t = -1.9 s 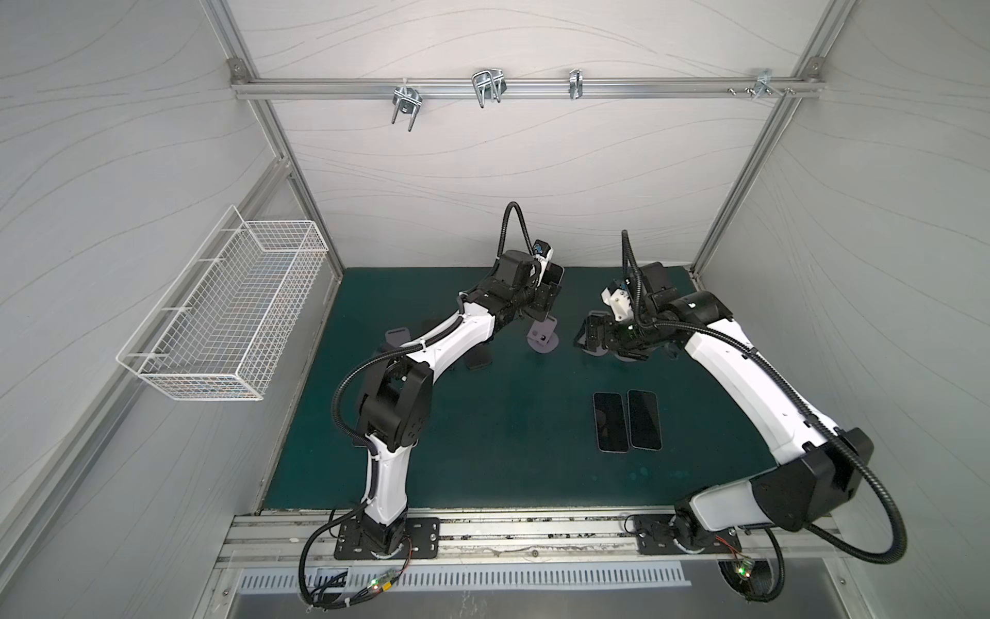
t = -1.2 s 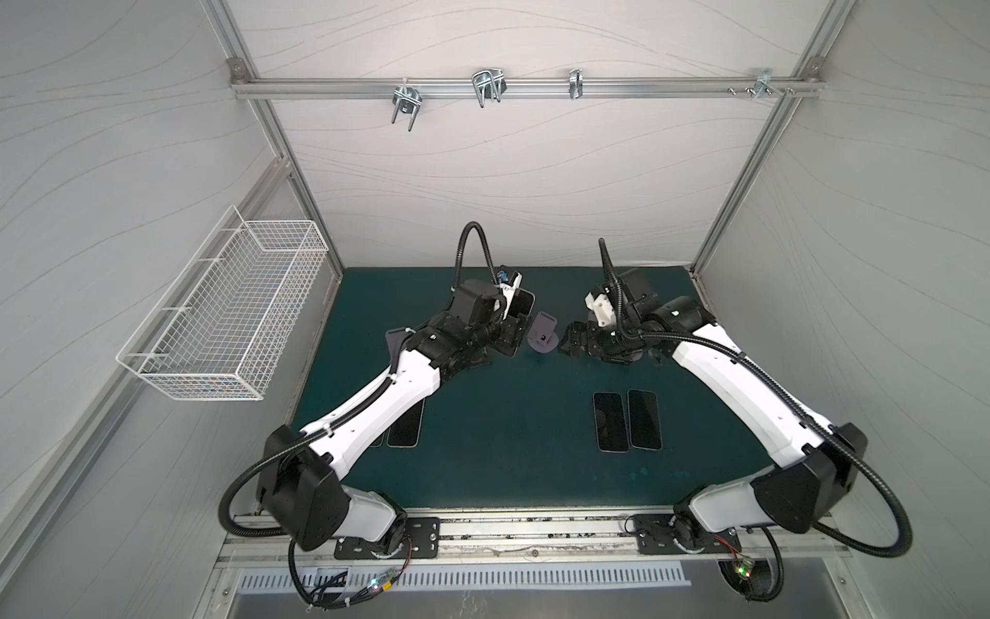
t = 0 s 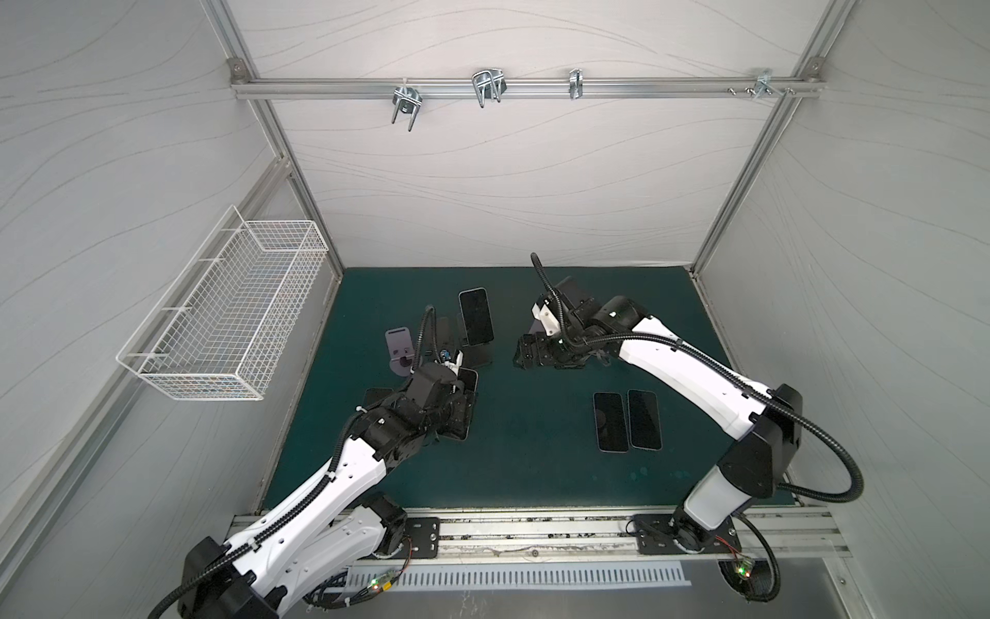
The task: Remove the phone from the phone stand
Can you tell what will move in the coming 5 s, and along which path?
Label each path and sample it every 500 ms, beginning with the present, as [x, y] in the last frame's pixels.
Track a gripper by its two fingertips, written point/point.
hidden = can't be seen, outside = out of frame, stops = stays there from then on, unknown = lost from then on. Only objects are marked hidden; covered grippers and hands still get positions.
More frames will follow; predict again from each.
black phone: [461, 404] [449, 413] [445, 412] [441, 416] stops
left gripper: [442, 399]/[475, 405] [430, 409]/[464, 412] [427, 409]/[461, 410] [426, 411]/[458, 413] [427, 409]/[460, 412] [428, 407]/[463, 410] [428, 407]/[463, 410] [428, 409]/[462, 410] [425, 410]/[459, 412] [422, 409]/[460, 411] [420, 402]/[460, 405]
right gripper: [514, 365]/[523, 337] [500, 374]/[507, 347] [492, 382]/[498, 354] [497, 371]/[505, 345] [500, 368]/[508, 342] [503, 367]/[511, 340] [506, 364]/[514, 337] [508, 364]/[515, 337] [509, 364]/[517, 336] [507, 366]/[514, 339] [503, 369]/[508, 341]

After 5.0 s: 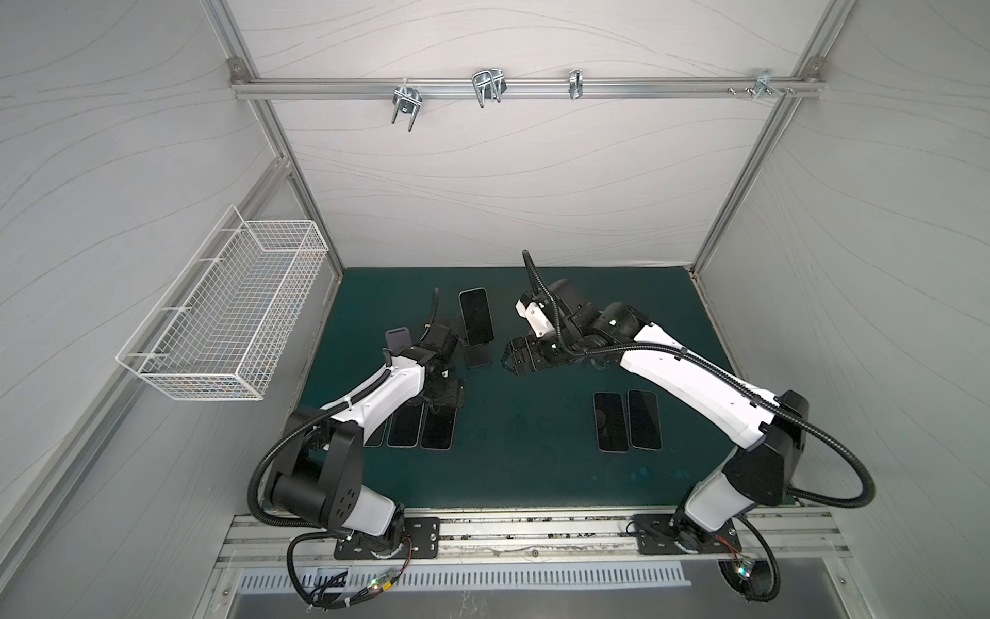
left gripper: [421, 402]/[461, 405] [415, 390]/[452, 392] [427, 398]/[463, 388] [438, 395]/[468, 397] [449, 393]/[473, 405] stops
right gripper: [503, 370]/[509, 342] [504, 357]/[495, 328] [493, 345]/[486, 316] [491, 337]/[473, 321] [489, 330]/[459, 327] [490, 322]/[458, 322] stops

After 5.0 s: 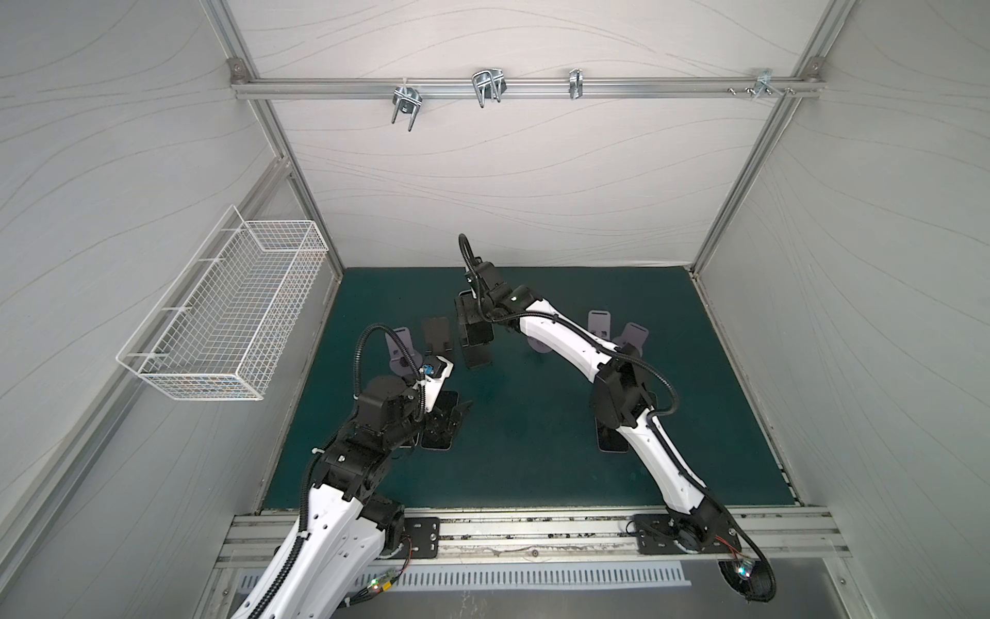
black phone: [476, 316] [477, 316] [479, 315] [481, 313] [482, 313] [495, 315] [512, 319] [532, 332] [556, 355] [570, 380] [578, 404]
left gripper: [447, 392]/[472, 402] [447, 391]/[471, 401] [447, 390]/[470, 401] [446, 390]/[469, 401] [445, 390]/[469, 401] [448, 387]/[473, 396] [452, 383]/[479, 390] [470, 380]/[497, 388] [493, 383]/[517, 396] [501, 391]/[523, 405] [499, 397]/[521, 412]
right gripper: [490, 317]/[461, 322] [491, 317]/[462, 322] [493, 317]/[463, 321] [494, 315]/[465, 319] [496, 314]/[467, 319] [510, 316]/[480, 320] [527, 320]/[497, 323] [548, 331]/[517, 332] [572, 352]/[539, 353] [587, 377]/[552, 377] [595, 400]/[560, 400]

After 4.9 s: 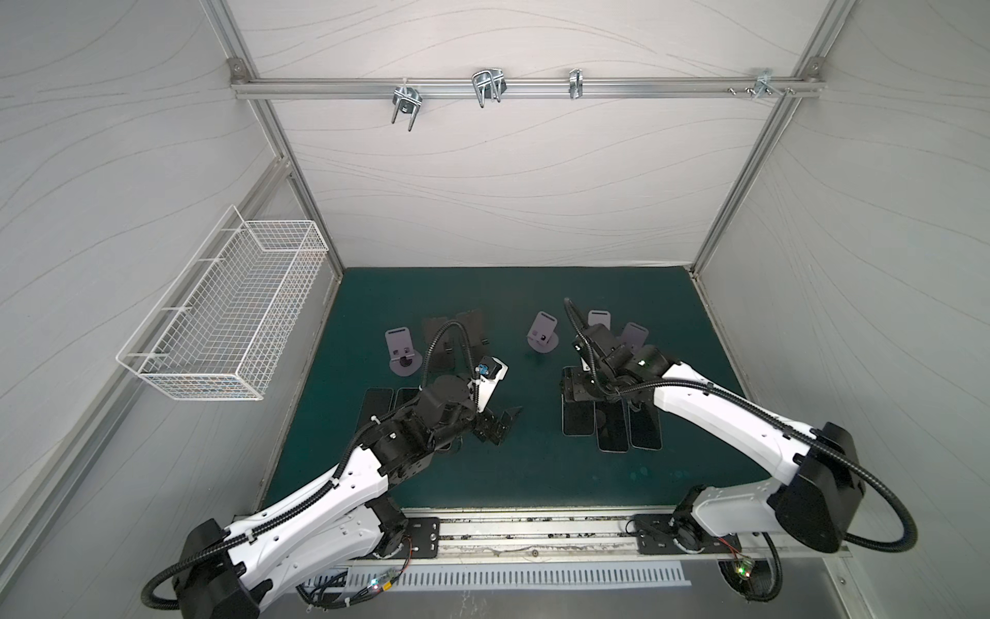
black phone: [579, 402] [577, 416] stops
left gripper: [500, 395]/[521, 410] [495, 410]/[518, 427] [495, 416]/[518, 432] [495, 421]/[518, 438] [499, 418]/[522, 432] [501, 414]/[523, 429] [502, 412]/[524, 428] [503, 411]/[526, 427] [506, 409]/[528, 423] [490, 389]/[514, 400] [430, 376]/[454, 379]
right gripper: [596, 398]/[560, 398] [594, 412]/[558, 412] [594, 415]/[558, 415] [590, 411]/[556, 411] [591, 408]/[557, 408] [593, 408]/[559, 408] [594, 409]/[560, 409] [595, 408]/[560, 408] [599, 406]/[559, 406] [603, 388]/[566, 388] [654, 371]/[627, 367]

